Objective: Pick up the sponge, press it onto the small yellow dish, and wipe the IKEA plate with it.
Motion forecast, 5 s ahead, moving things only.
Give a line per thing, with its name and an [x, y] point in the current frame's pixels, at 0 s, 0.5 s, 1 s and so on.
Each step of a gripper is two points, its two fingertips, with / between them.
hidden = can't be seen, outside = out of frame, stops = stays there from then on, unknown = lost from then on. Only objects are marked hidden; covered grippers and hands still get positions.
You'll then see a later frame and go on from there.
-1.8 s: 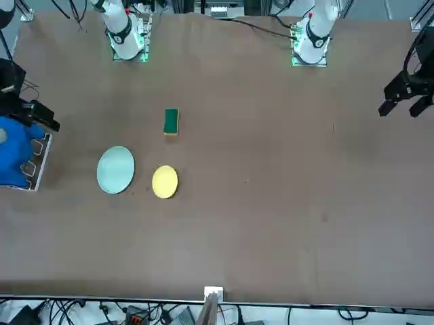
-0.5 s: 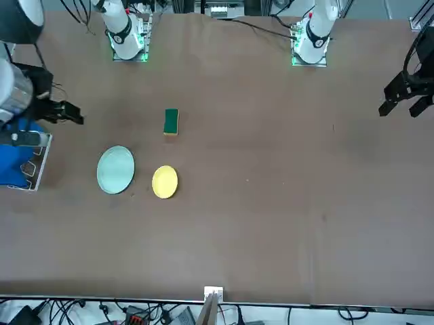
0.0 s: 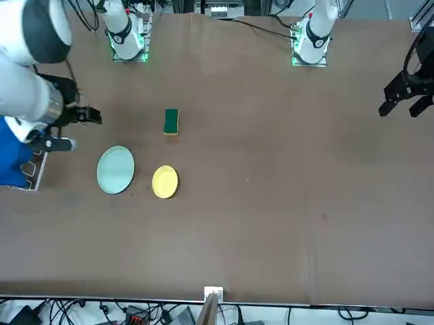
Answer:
left gripper: [100, 123]/[72, 122] [127, 126]/[100, 123] [131, 129]/[106, 125] [139, 133]/[115, 129] [147, 135]/[124, 130] [154, 136]/[133, 131] [161, 136]/[141, 131] [169, 132]/[150, 127] [175, 126]/[157, 122] [178, 124]/[160, 121] [179, 123]/[162, 121]

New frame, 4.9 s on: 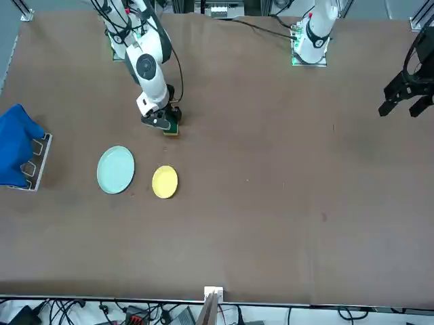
green and yellow sponge: [172, 122] [172, 122] [172, 122] [172, 122] [172, 122] [172, 122] [172, 123] [169, 124] [165, 125] [157, 133] [155, 146]
left gripper: [179, 123]/[162, 121] [180, 123]/[162, 121] [181, 123]/[163, 121] [181, 123]/[164, 121] [181, 123]/[164, 121] [179, 123]/[165, 122] [176, 123]/[168, 122] [173, 124]/[166, 123] [170, 125]/[162, 123] [162, 132]/[153, 131] [160, 146]/[151, 144]

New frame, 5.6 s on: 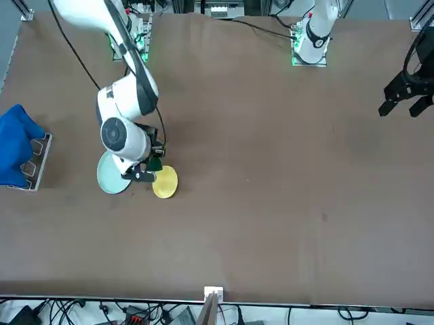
green and yellow sponge: [155, 157] [158, 159] [159, 162] [160, 166] [161, 170] [162, 172] [163, 174] [163, 176] [163, 177] stops
left gripper: [160, 156]/[151, 156] [162, 159]/[154, 158] [163, 162]/[155, 161] [164, 166]/[156, 165] [165, 169]/[157, 169] [166, 172]/[158, 172] [167, 174]/[159, 174] [167, 175]/[159, 175] [167, 176]/[159, 176] stops

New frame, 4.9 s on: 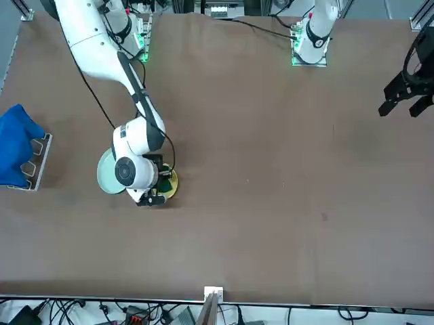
green and yellow sponge: [163, 179] [163, 180] [163, 183] [162, 184] [157, 177] [142, 169] [121, 162] [115, 161] [112, 160] [112, 158] [106, 158]
left gripper: [167, 179]/[159, 179] [167, 179]/[159, 180] [167, 182]/[159, 183] [166, 183]/[158, 183] [161, 175]/[153, 176] [147, 167]/[138, 168] [125, 161]/[117, 162] [120, 160]/[111, 160] [117, 158]/[108, 159] [117, 157]/[108, 158] [111, 157]/[103, 158]

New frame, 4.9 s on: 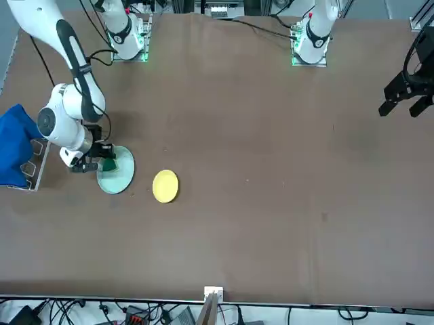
green and yellow sponge: [108, 158] [107, 165] [108, 174] [112, 179] [119, 177] [121, 175] [118, 169] [112, 163] [107, 164] [106, 172] [110, 175]
left gripper: [113, 157]/[104, 158] [112, 164]/[104, 165] [113, 173]/[105, 174] [117, 178]/[109, 179] [124, 177]/[116, 178] [127, 174]/[118, 175] [123, 169]/[115, 169] [117, 162]/[109, 163] [111, 164]/[103, 164] [111, 171]/[103, 172] [115, 174]/[107, 175]

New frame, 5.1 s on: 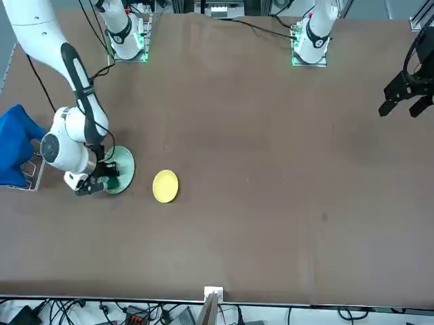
green and yellow sponge: [111, 176] [119, 175] [117, 170] [113, 165] [106, 166] [104, 162] [113, 151] [135, 139] [159, 135] [169, 134] [172, 134]
left gripper: [116, 175]/[108, 176] [123, 174]/[115, 175] [122, 169]/[114, 170] [118, 164]/[110, 165] [111, 165]/[103, 165] [108, 161]/[100, 162] [118, 150]/[109, 150] [140, 139]/[131, 138] [163, 134]/[154, 133] [173, 133]/[165, 133] [176, 133]/[168, 133]

